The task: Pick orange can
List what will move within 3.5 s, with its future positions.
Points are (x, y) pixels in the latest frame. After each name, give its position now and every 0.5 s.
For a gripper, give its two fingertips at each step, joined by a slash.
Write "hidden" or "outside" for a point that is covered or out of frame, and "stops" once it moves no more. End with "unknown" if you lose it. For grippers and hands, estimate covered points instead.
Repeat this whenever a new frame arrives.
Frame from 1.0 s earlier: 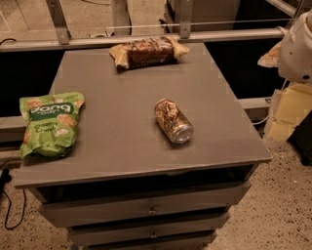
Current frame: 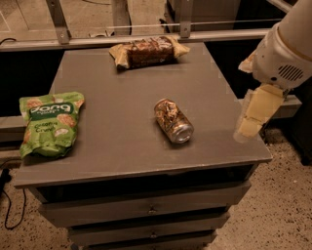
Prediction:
orange can: (174, 121) (174, 121) (174, 121) (174, 121) (174, 121) (172, 121) (174, 115) (181, 102)
robot gripper: (241, 139)/(240, 68) (207, 137)/(220, 76) (179, 134)/(204, 82) (159, 135)/(188, 89) (146, 138)/(177, 97) (153, 132)/(173, 105) (157, 124)/(175, 103) (164, 109)/(181, 88)

